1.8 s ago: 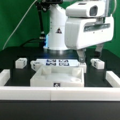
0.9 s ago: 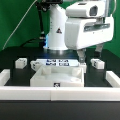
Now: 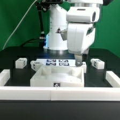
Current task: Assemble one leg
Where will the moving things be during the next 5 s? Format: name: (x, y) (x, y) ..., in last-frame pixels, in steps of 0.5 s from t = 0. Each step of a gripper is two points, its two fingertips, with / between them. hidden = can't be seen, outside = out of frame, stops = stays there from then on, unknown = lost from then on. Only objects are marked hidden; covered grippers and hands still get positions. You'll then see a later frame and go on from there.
white square tabletop: (58, 77) (58, 77) (58, 77) (58, 77) (58, 77) (58, 77) (58, 77) (60, 78) (64, 79) (76, 80) (87, 80)
gripper: (79, 65)/(84, 60) (76, 65)/(77, 60) (74, 65)/(75, 60) (63, 67)/(65, 62) (63, 75)/(65, 69) (63, 74)/(64, 70) (64, 72)/(64, 72) (63, 72)/(63, 72) (65, 73)/(65, 73) (74, 75)/(73, 74) (85, 76)/(85, 75)

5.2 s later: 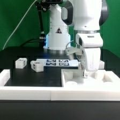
gripper: (85, 76)/(85, 75) (87, 78)/(83, 73) (87, 79)/(83, 72) (87, 60)/(85, 56) (85, 58)/(86, 55) (86, 59)/(97, 57) (91, 59)/(106, 57) (93, 59)/(107, 57) (93, 59)/(107, 57) (96, 60)/(109, 58) (92, 64)/(105, 62)

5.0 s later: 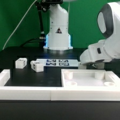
white table leg with markers: (98, 64) (98, 64) (97, 64) (96, 48) (97, 47) (97, 49) (96, 50) (99, 44) (99, 44) (100, 44) (104, 47)
gripper: (92, 64)/(105, 62) (94, 65)/(105, 63) (96, 64)/(102, 64) (95, 47)/(102, 46) (95, 46)/(102, 45) (95, 49)/(102, 47) (94, 46)/(101, 45) (96, 40)/(103, 39) (98, 38)/(105, 38) (94, 37)/(102, 37) (100, 39)/(109, 39)

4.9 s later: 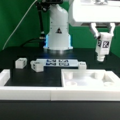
white table leg with markers: (104, 46) (105, 52) (108, 55) (110, 63) (111, 69) (111, 72) (110, 73) stops
gripper: (99, 38)/(108, 38) (100, 43)/(109, 43) (104, 47)/(112, 47) (108, 56)/(116, 56) (107, 60)/(116, 60) (107, 65)/(115, 65) (105, 66)/(116, 65) (101, 66)/(119, 65) (98, 56)/(118, 55) (101, 65)/outside (102, 65)/outside

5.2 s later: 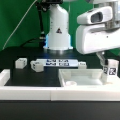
white square tabletop: (88, 79) (89, 79) (90, 79) (90, 79) (90, 79) (90, 79) (90, 79) (90, 79) (90, 79) (90, 79) (90, 80)
gripper: (104, 65)/(119, 62) (108, 64)/(117, 62) (107, 64)/(118, 63) (107, 64)/(118, 64) (103, 63)/outside (106, 65)/outside (107, 67)/outside (110, 66)/(119, 64) (108, 65)/(118, 65) (106, 66)/(116, 66) (107, 66)/(114, 67)

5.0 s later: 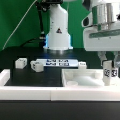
gripper: (107, 66)/(114, 67) (104, 65)/outside (103, 66)/outside (103, 68)/outside (108, 68)/(119, 68) (108, 68)/(117, 68) (106, 69)/(116, 69) (108, 68)/(115, 69) (106, 67)/outside (101, 67)/outside (102, 67)/outside

